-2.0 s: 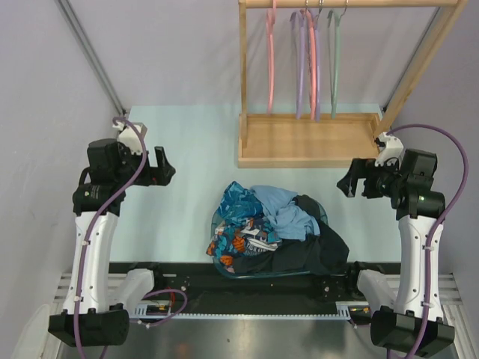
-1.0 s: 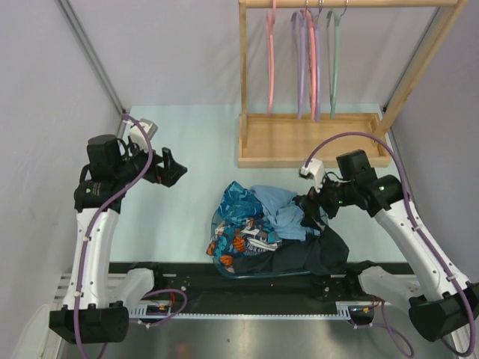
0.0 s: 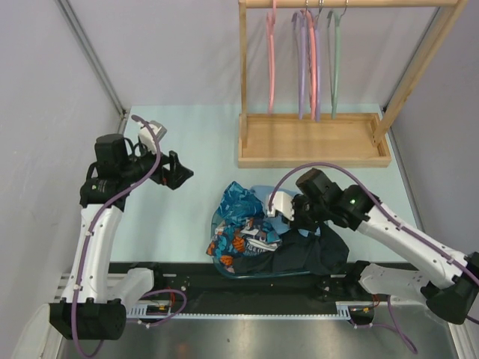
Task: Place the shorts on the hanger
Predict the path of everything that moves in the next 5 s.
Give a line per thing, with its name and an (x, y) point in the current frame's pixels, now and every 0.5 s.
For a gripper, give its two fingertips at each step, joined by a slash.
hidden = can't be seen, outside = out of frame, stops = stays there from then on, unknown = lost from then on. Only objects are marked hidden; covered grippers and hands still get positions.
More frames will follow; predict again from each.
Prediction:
light blue shorts: (286, 213) (295, 204) (296, 178) (290, 155) (286, 144) (286, 140) (295, 149) (309, 153) (288, 130) (293, 142) (283, 141)
robot's left gripper: (173, 160)/(193, 172) (178, 162)/(197, 176) (186, 155)/(204, 173) (218, 147)/(227, 167) (259, 166)/(260, 183) (265, 163)/(269, 172) (219, 139)/(219, 139) (247, 172)/(249, 183) (263, 151)/(263, 157) (268, 156)/(264, 160) (270, 153)/(262, 156)
robot's right gripper: (292, 225)/(292, 225) (300, 187)/(300, 186) (309, 144)/(310, 142) (310, 101)/(311, 100) (301, 87)/(302, 85) (301, 82)/(302, 81) (323, 108)/(324, 107) (313, 95)/(315, 94) (302, 82)/(303, 81) (300, 79)/(301, 77) (298, 81)/(299, 80)

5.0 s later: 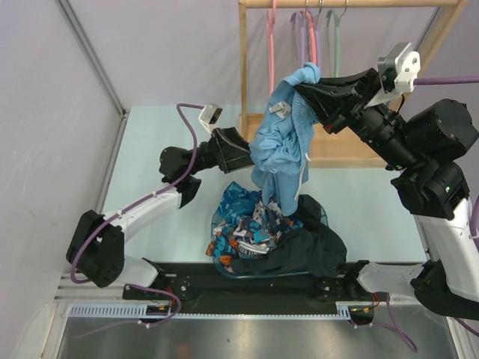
light blue shorts: (283, 141) (287, 147) (273, 175) (271, 201) (270, 205) stops
green hanger: (335, 60) (335, 60) (335, 60) (335, 60) (335, 60) (335, 60) (335, 60) (336, 60) (340, 59) (349, 58) (349, 68)
robot's left gripper: (269, 155)/(262, 158) (265, 133)/(265, 133) (208, 167)/(208, 167) (222, 219)/(222, 220) (218, 206)/(230, 227) (216, 161)/(233, 188) (224, 145)/(242, 170) (224, 142)/(243, 168) (224, 141)/(243, 165) (231, 126)/(250, 143) (235, 116)/(249, 117)
robot's right gripper: (298, 80)/(299, 79) (300, 93)/(301, 92) (307, 150)/(308, 149) (305, 200)/(306, 199) (306, 213)/(325, 190) (323, 132)/(355, 120) (336, 65)/(366, 67) (329, 60)/(353, 60) (339, 64)/(349, 64) (348, 62)/(350, 62) (350, 74)/(352, 73)

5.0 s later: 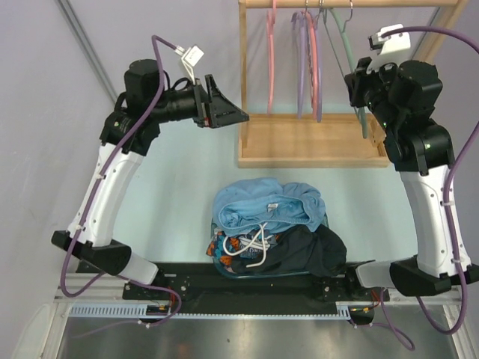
green hanger: (349, 68) (348, 74) (387, 125) (353, 187) (301, 199) (292, 208) (287, 198) (289, 195) (308, 199) (307, 205) (303, 207)
robot's left gripper: (235, 115)/(248, 116) (227, 102)/(235, 102) (218, 135)/(233, 135) (196, 165)/(214, 179) (213, 167)/(221, 198) (239, 198)/(239, 202) (237, 195)/(237, 196) (236, 185)/(239, 204) (219, 189)/(225, 211) (220, 207)/(220, 229) (227, 222)/(227, 222)
robot's right gripper: (349, 75)/(351, 75) (352, 86)/(354, 85) (388, 126)/(390, 126) (358, 194)/(360, 193) (328, 208)/(329, 206) (312, 215)/(312, 213) (278, 200)/(285, 170) (267, 188)/(267, 187) (297, 197)/(297, 196) (291, 201)/(291, 201) (289, 204)/(289, 204)

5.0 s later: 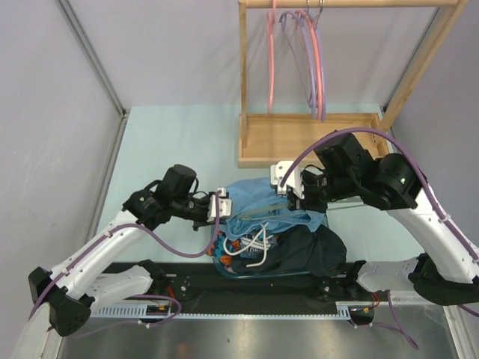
green hanger: (303, 207) (299, 203) (294, 199) (293, 196) (290, 196) (284, 194) (280, 190) (278, 187) (276, 182) (272, 185) (270, 191)
robot's left gripper: (227, 222)/(227, 222) (229, 210)/(229, 210) (237, 204)/(236, 208) (228, 184)/(231, 213) (239, 203)/(239, 205) (238, 204)/(238, 208) (238, 204)/(239, 208) (235, 201)/(236, 205) (231, 198)/(232, 201) (221, 202)/(221, 206) (219, 199)/(219, 203)
robot's right gripper: (289, 205)/(289, 204) (283, 202)/(283, 202) (269, 201)/(269, 201) (267, 195)/(267, 194) (264, 197)/(265, 188) (301, 201)/(312, 182) (301, 211)/(313, 199) (300, 211)/(309, 199) (320, 199)/(320, 199) (342, 193)/(342, 193) (342, 184)/(342, 184)

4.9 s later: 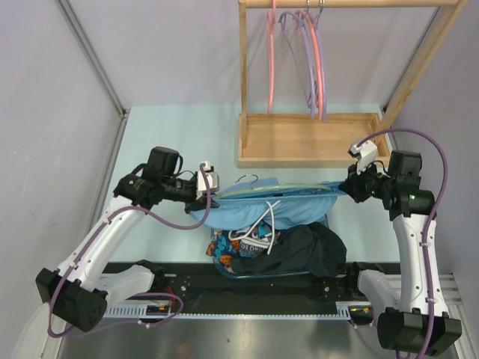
light blue shorts: (267, 204) (267, 202) (263, 204) (265, 205) (269, 205) (314, 199) (350, 176) (372, 132) (378, 93) (376, 86) (376, 86)
green hanger: (270, 191) (269, 189) (267, 190) (269, 190) (273, 190) (335, 181) (384, 147) (411, 88) (417, 41) (415, 34) (416, 34)
robot's left gripper: (218, 201)/(218, 205) (225, 195)/(225, 199) (223, 197)/(223, 201) (227, 193)/(227, 197) (230, 183)/(230, 194) (230, 155)/(235, 186) (230, 158)/(236, 191) (231, 159)/(238, 191) (229, 171)/(235, 201) (225, 176)/(231, 208) (225, 178)/(230, 210)
robot's right gripper: (343, 186)/(343, 186) (329, 177)/(330, 176) (316, 181)/(332, 160) (285, 196)/(287, 175) (288, 191)/(288, 190) (344, 185)/(344, 185) (397, 154)/(397, 154) (425, 90)/(425, 90) (419, 45)/(420, 45) (416, 37)/(417, 37) (418, 39)/(418, 39)

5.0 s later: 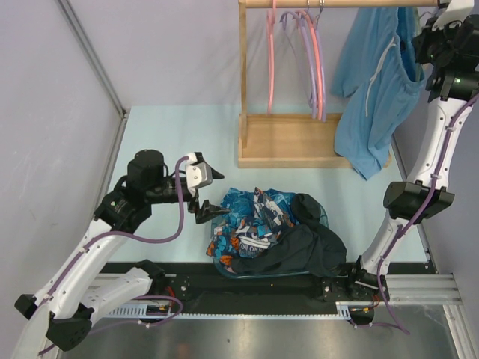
light blue shorts: (376, 86) (379, 89) (389, 98) (376, 152) (355, 193) (343, 204) (329, 208) (317, 205) (314, 203) (327, 197) (380, 148)
green hanger: (416, 34) (420, 38) (428, 54) (393, 127) (351, 177) (333, 190) (317, 199) (303, 197) (302, 195) (328, 183) (408, 102)
robot's left gripper: (225, 178)/(230, 209) (225, 179)/(230, 210) (226, 171)/(232, 202) (251, 155)/(252, 192) (301, 168)/(298, 200) (316, 173)/(314, 198) (309, 192)/(309, 192) (287, 190)/(287, 190) (285, 192)/(285, 192) (268, 164)/(270, 197) (252, 157)/(259, 192)
robot's right gripper: (417, 39)/(418, 39) (423, 43)/(424, 43) (429, 50)/(430, 49) (406, 134)/(406, 134) (362, 187)/(362, 187) (344, 193)/(345, 193) (336, 202)/(340, 191) (329, 211)/(338, 192) (327, 201)/(327, 200) (344, 195)/(345, 195) (437, 105)/(439, 105)

